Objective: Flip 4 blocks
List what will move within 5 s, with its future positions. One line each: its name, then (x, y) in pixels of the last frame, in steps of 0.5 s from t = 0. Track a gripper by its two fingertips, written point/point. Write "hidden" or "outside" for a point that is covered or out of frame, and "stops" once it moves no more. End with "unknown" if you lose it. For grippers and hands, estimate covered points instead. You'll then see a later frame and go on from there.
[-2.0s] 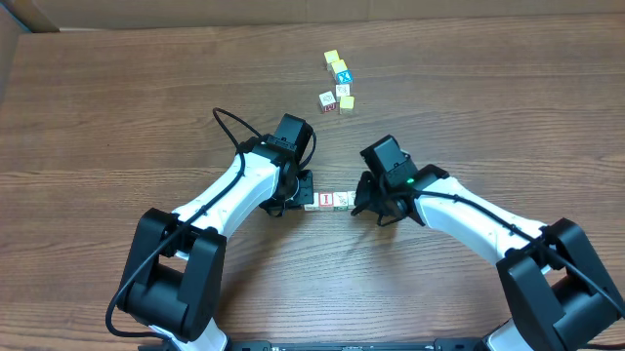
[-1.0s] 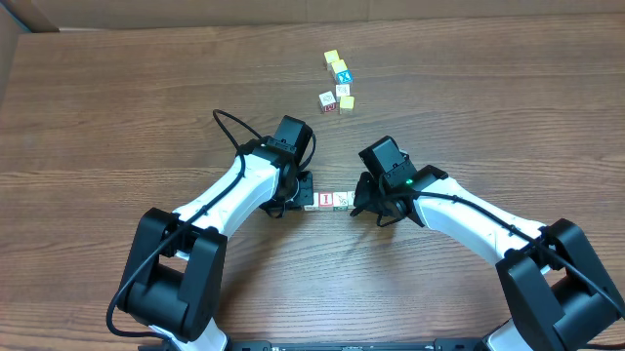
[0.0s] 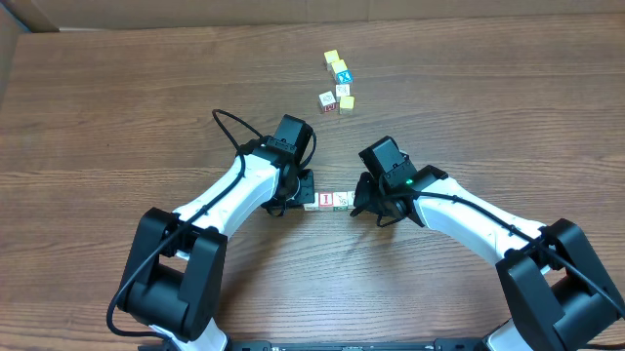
white picture block: (311, 201) (311, 201) (310, 201) (311, 197) (313, 191) (315, 187) (319, 182) (324, 178) stops
red letter I block: (326, 201) (326, 201) (325, 201) (325, 199) (325, 196) (326, 194) (333, 188) (338, 185) stops
white picture block with red side: (355, 200) (355, 200) (353, 201) (353, 204) (350, 208) (348, 211) hidden hidden hidden hidden hidden
robot's left gripper: (297, 201)/(297, 201) (299, 203)/(299, 203) (299, 202)/(299, 202) (299, 195)/(299, 195) (300, 185)/(300, 185) (302, 179)/(302, 179) (309, 183)/(310, 182) (309, 180)/(311, 180) (312, 169)/(315, 169) (314, 163)/(318, 163) (312, 168)/(312, 168)
robot's right gripper: (366, 198)/(367, 198) (366, 199)/(366, 199) (364, 200)/(364, 200) (363, 207)/(363, 207) (358, 213)/(358, 213) (352, 221)/(352, 221) (354, 223)/(354, 223) (354, 225)/(354, 225) (356, 227)/(356, 227) stops

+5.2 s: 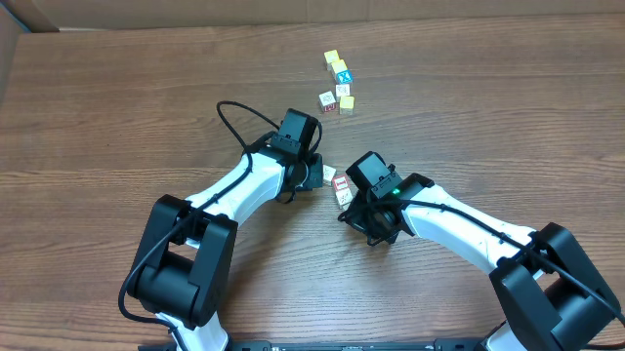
robot's left gripper: (309, 179)/(309, 179) (316, 176)/(316, 176) (318, 172)/(318, 172) (319, 167)/(320, 167) (322, 164)/(322, 164) (325, 128)/(325, 128) (329, 150)/(329, 150) (332, 158)/(332, 158) stops
robot's right gripper: (359, 225)/(360, 225) (359, 224)/(361, 225) (359, 223)/(361, 224) (359, 223)/(361, 224) (359, 223)/(361, 224) (359, 223)/(360, 224) (359, 223)/(361, 224) (359, 225)/(361, 226) (357, 222)/(358, 223) (347, 226)/(348, 227) (341, 230)/(341, 230)

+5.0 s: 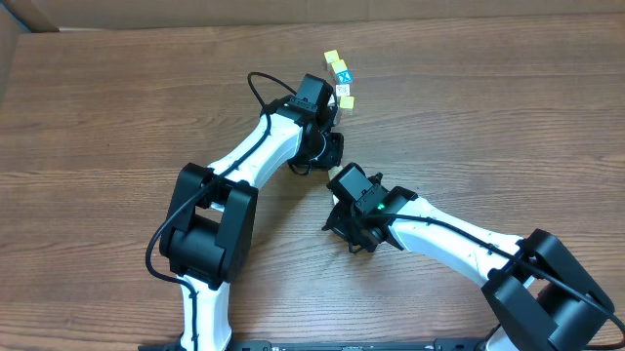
robot's left gripper: (334, 162)/(334, 162) (336, 158)/(336, 158) (336, 158)/(336, 158) (336, 158)/(336, 158) (337, 157)/(337, 157) (336, 154)/(336, 154) (334, 156)/(334, 156) (336, 161)/(336, 161) (339, 165)/(339, 165) (339, 166)/(339, 166) (331, 144)/(331, 144)
robot's right gripper: (341, 230)/(341, 230) (350, 235)/(350, 235) (347, 229)/(347, 229) (339, 227)/(339, 227) (340, 235)/(340, 235) (345, 231)/(345, 231) (346, 231)/(346, 231) (346, 230)/(346, 230) (344, 232)/(344, 232) (341, 237)/(343, 238) (339, 231)/(357, 237)

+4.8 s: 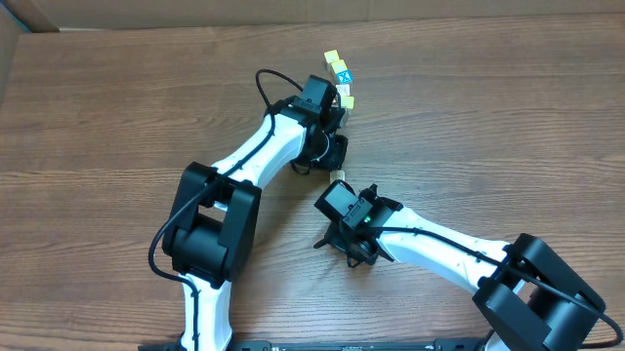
robot's left gripper: (336, 161)/(336, 161) (297, 118)/(311, 116) (238, 134)/(278, 120) stops
robot's right gripper: (342, 241)/(349, 245) (327, 192)/(364, 200) (328, 204)/(356, 205) (331, 204)/(351, 204) (332, 205)/(352, 206) stops

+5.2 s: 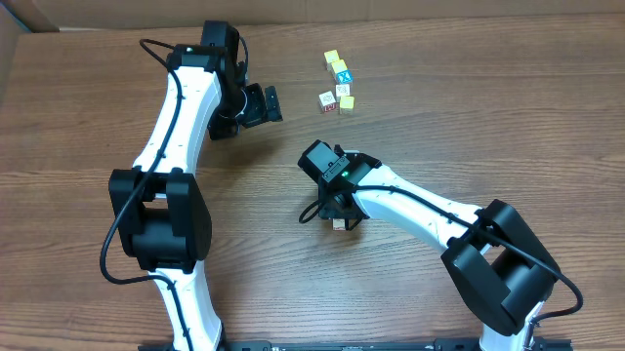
robot's right gripper: (332, 207)/(353, 206) (328, 210)/(351, 209) (333, 218)/(355, 218) (328, 222)/(350, 220) (332, 221)/(351, 219) (334, 220)/(353, 218) (335, 219)/(354, 217) (333, 208)/(354, 206) (332, 180)/(374, 180) (347, 166)/(394, 170) (347, 166)/(394, 170)

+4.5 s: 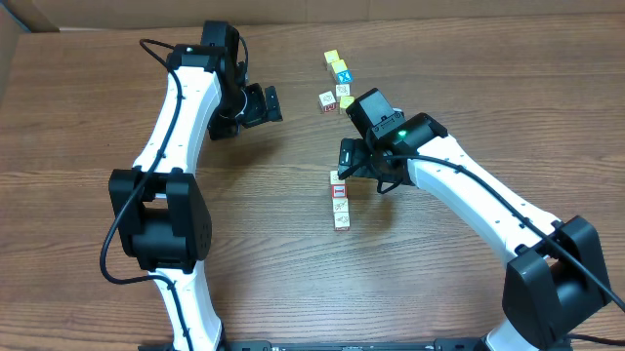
robot's right gripper: (347, 166)/(394, 170) (347, 166)/(394, 170) (347, 166)/(394, 170) (347, 166)/(394, 170) (327, 133)/(372, 136) (310, 68)/(361, 51) (413, 71)/(482, 45) (496, 176)/(572, 151) (490, 208)/(561, 182) (481, 212)/(550, 186) (449, 203)/(505, 182)

